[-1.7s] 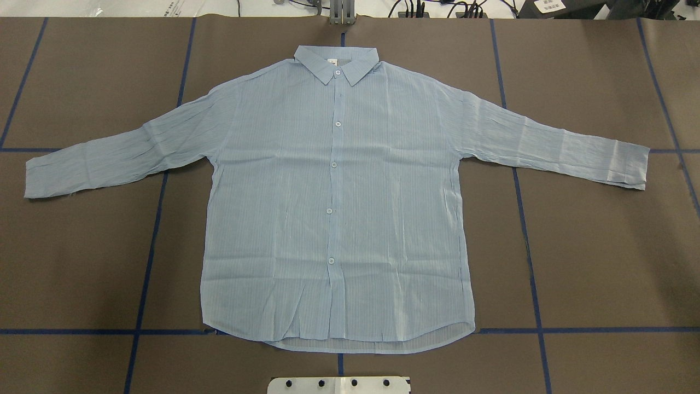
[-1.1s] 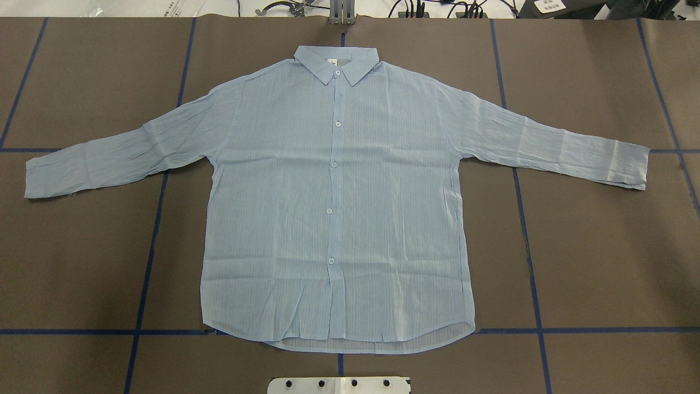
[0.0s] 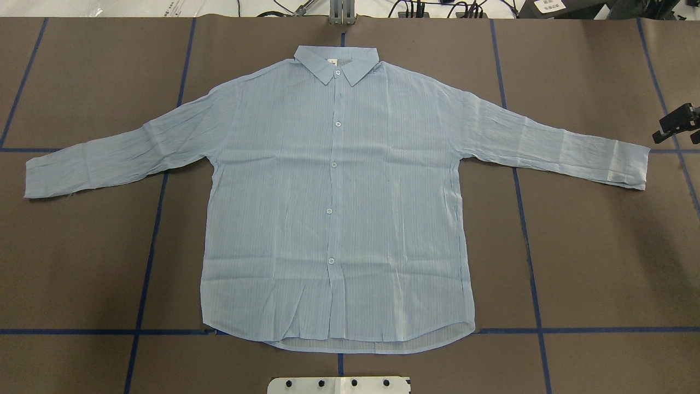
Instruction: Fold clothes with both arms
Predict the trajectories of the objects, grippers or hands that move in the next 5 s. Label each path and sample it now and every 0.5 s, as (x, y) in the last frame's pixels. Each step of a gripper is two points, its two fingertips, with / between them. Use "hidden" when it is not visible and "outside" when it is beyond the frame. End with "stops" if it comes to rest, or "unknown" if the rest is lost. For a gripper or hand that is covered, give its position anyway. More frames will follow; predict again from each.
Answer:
light blue button-up shirt: (338, 197) (338, 197) (338, 197) (338, 197) (338, 197) (338, 197) (338, 197) (333, 197) (324, 198) (318, 199) (313, 199)
robot's right gripper: (655, 141)/(690, 141) (639, 148)/(671, 148) (632, 152)/(661, 150) (634, 153)/(657, 151) (637, 153)/(652, 152) (639, 153)/(649, 151) (638, 146)/(638, 146) (586, 142)/(586, 142) (463, 140)/(463, 140) (351, 110)/(351, 110) (295, 93)/(295, 93)

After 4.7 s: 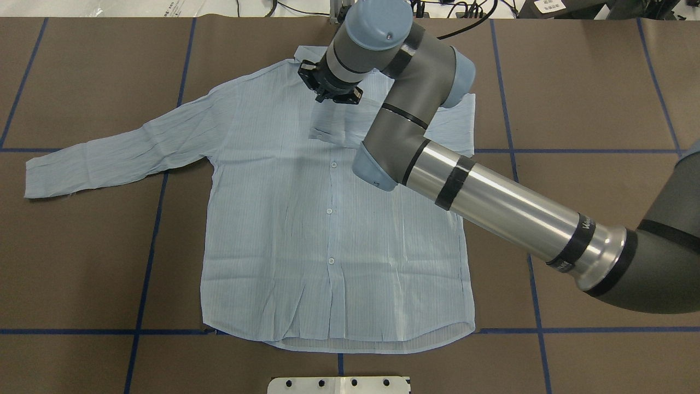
robot's left gripper: outside outside outside outside outside outside outside/(5, 176) outside/(25, 184) (4, 201)/(36, 190) (13, 199)/(40, 191) (17, 196)/(41, 188)
robot's right gripper: (319, 98)/(319, 98) (287, 95)/(287, 95) (279, 104)/(279, 104) (264, 105)/(279, 112) (252, 97)/(290, 116) (283, 110)/(321, 130) (308, 120)/(345, 139) (317, 123)/(353, 143) (320, 127)/(356, 146) stops

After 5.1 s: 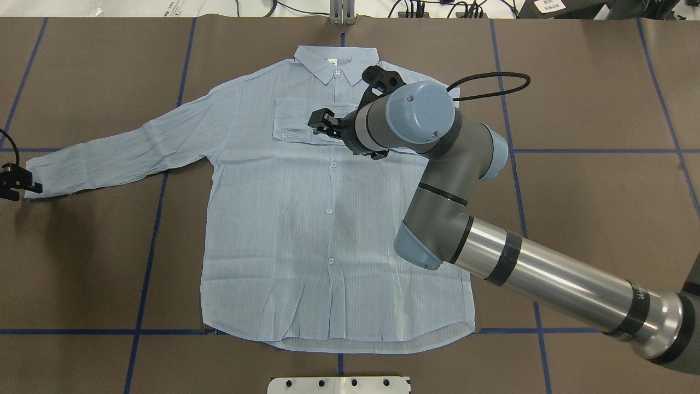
light blue button-up shirt: (311, 199) (311, 199) (311, 199) (312, 199) (317, 199) (327, 202) (334, 204) stops
robot's left gripper: (18, 196)/(41, 189) (19, 197)/(40, 191) (23, 198)/(37, 193) (40, 191)/(40, 191) (99, 148)/(99, 148) (234, 117)/(234, 116) (333, 122)/(333, 121) (378, 129)/(378, 129) (394, 140)/(401, 134) (368, 156)/(400, 126) (293, 174)/(327, 155)
robot's right gripper: (318, 131)/(354, 149) (317, 131)/(353, 149) (317, 131)/(353, 149) (318, 131)/(354, 149) (351, 128)/(386, 147) (410, 109)/(445, 127) (447, 104)/(481, 122) (456, 107)/(489, 126) (457, 111)/(491, 129) (441, 141)/(475, 160) (414, 210)/(454, 228)

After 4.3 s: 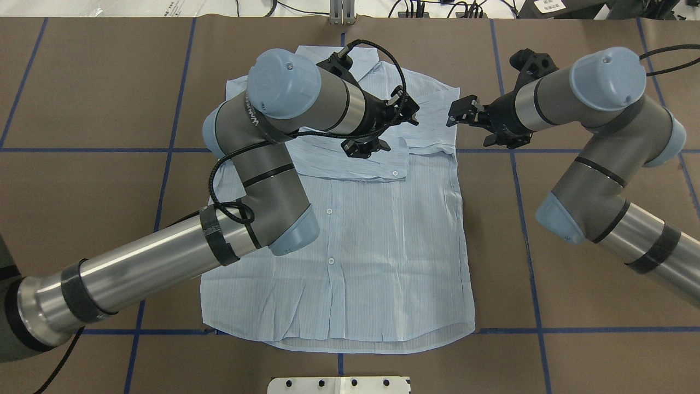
robot's left gripper: (389, 146)/(411, 125) (325, 171)/(359, 145) (246, 176)/(279, 165) (205, 183)/(237, 177) (198, 186)/(232, 178) (199, 188)/(232, 179) (199, 188)/(232, 179) (200, 188)/(233, 179) (202, 187)/(235, 178) (197, 197)/(232, 185) (208, 259)/(242, 247)
robot's right gripper: (449, 124)/(483, 142) (427, 178)/(462, 198) (406, 253)/(447, 272) (430, 291)/(472, 311) (435, 299)/(476, 321) (441, 305)/(480, 327) (447, 307)/(482, 327) (457, 312)/(477, 324) (465, 318)/(470, 321) (467, 323)/(467, 323) (468, 324)/(468, 324)

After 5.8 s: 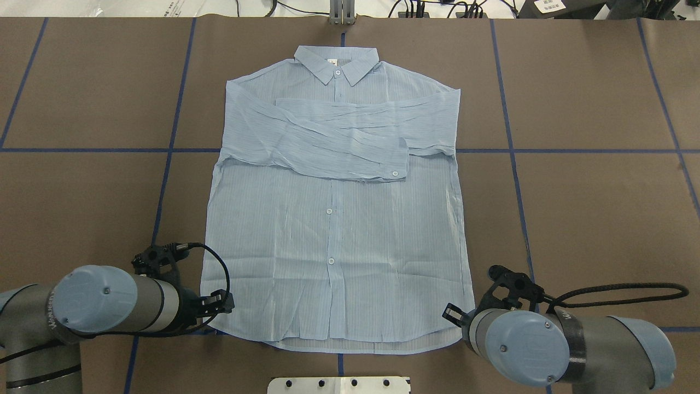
light blue button-up shirt: (339, 206) (339, 206) (339, 206) (339, 198) (340, 168) (340, 138) (339, 139) (340, 135) (339, 131) (338, 126) (338, 124)
robot's left gripper: (196, 317)/(230, 306) (212, 321)/(222, 318) (217, 319)/(217, 319) (222, 288)/(222, 287) (213, 217)/(213, 217) (194, 161)/(194, 161) (208, 125)/(209, 125) (223, 105)/(224, 105) (228, 86)/(229, 86) (229, 71)/(229, 71) (232, 66)/(232, 66)
robot's right gripper: (468, 324)/(468, 324) (468, 325)/(468, 325) (467, 323)/(467, 323) (470, 289)/(470, 289) (478, 219)/(478, 219) (493, 169)/(493, 169) (477, 139)/(478, 139) (470, 119)/(470, 119) (457, 89)/(457, 89) (458, 81)/(458, 82) (456, 83)/(456, 83)

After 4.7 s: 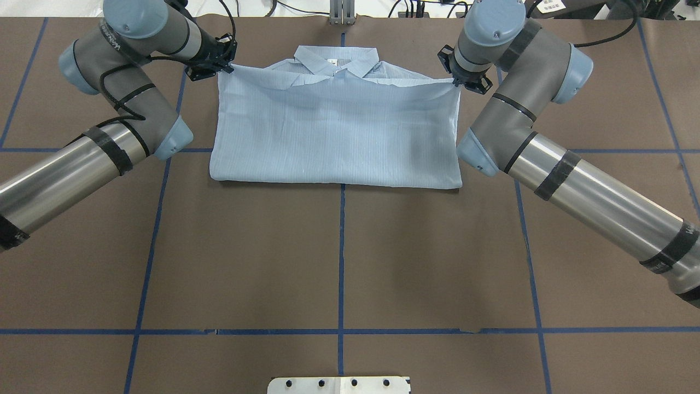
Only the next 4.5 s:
light blue button-up shirt: (338, 124) (338, 124) (338, 124) (338, 124) (338, 124) (338, 124) (338, 124) (348, 138) (377, 176) (408, 237)
robot's left gripper: (231, 69)/(231, 69) (231, 67)/(233, 65) (223, 68)/(233, 60) (213, 65)/(223, 57) (208, 67)/(218, 59) (208, 67)/(218, 59) (209, 65)/(219, 58) (211, 64)/(221, 56) (216, 65)/(227, 56) (219, 82)/(230, 73)
robot's right gripper: (457, 83)/(457, 83) (456, 84)/(457, 84) (446, 75)/(464, 90) (444, 94)/(473, 119) (453, 140)/(480, 166) (445, 161)/(471, 188) (449, 175)/(461, 187) (463, 196)/(463, 196) (478, 259)/(478, 259) (501, 363)/(501, 363)

